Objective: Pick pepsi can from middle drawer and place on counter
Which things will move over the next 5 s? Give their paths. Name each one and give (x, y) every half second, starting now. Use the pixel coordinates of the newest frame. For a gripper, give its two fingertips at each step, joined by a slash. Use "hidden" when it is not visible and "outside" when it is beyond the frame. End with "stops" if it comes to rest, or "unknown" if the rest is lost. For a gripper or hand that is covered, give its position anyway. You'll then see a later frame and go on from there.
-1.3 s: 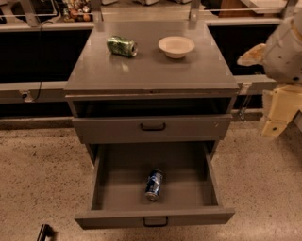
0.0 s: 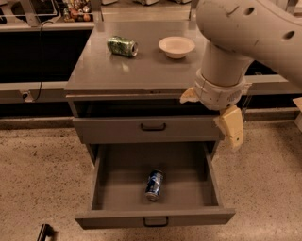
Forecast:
robot gripper: (181, 101)/(235, 149) (170, 117)/(232, 153) (162, 125)/(226, 156) (153, 134)/(217, 159) (145, 141)/(208, 161) (139, 143)/(199, 161) (133, 148)/(189, 165) (128, 153)/(179, 169) (129, 159)/(176, 174) (132, 165)/(177, 178) (131, 172)/(174, 183)

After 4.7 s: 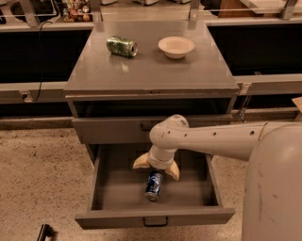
blue pepsi can: (154, 185) (154, 185) (154, 185) (154, 185) (154, 185) (154, 185) (155, 186) (155, 186) (157, 185) (156, 180) (151, 176)
robot gripper: (134, 167)/(177, 180) (130, 175)/(173, 185) (131, 179)/(172, 188) (133, 180)/(173, 190) (132, 181)/(172, 191) (136, 184)/(170, 193) (142, 186)/(166, 192) (145, 185)/(164, 190) (147, 184)/(166, 189) (145, 180)/(163, 185) (140, 177)/(156, 178)

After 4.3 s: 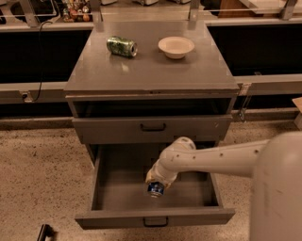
blue pepsi can: (157, 182) (153, 177) (150, 175) (149, 175) (148, 174) (148, 173) (148, 172) (150, 155) (152, 126) (155, 113) (157, 100)
robot gripper: (146, 181)/(166, 187) (142, 178)/(159, 181) (139, 177)/(155, 177) (137, 178)/(152, 174) (134, 178)/(149, 171) (133, 177)/(149, 170) (133, 176)/(149, 169) (135, 161)/(149, 151) (138, 135)/(151, 121) (141, 122)/(153, 107) (145, 110)/(155, 94)

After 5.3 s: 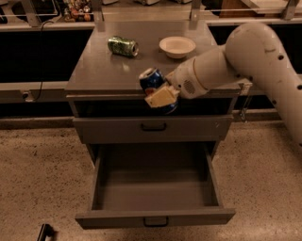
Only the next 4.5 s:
blue pepsi can: (159, 91) (162, 83) (166, 74) (178, 64) (196, 52) (205, 45) (206, 47) (203, 55) (201, 63) (200, 62)
robot gripper: (147, 102)/(157, 85) (152, 95)/(161, 76) (157, 87)/(166, 67) (169, 77)/(177, 56) (185, 64)/(193, 44) (194, 55)/(202, 38) (195, 55)/(203, 40) (193, 62)/(201, 48) (191, 68)/(199, 56) (185, 71)/(196, 53)

